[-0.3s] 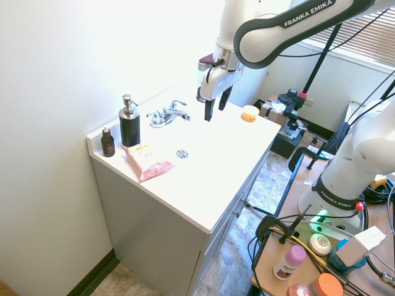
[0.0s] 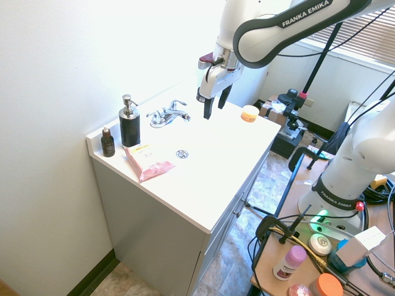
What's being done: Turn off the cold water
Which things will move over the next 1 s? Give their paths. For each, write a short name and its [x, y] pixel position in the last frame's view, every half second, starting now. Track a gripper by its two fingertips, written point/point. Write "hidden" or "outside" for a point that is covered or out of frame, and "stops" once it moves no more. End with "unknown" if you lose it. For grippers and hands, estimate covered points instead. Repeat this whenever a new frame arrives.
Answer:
robot gripper: [207, 118]/[220, 108] [191, 101]/[207, 92] [185, 107]/[199, 98]

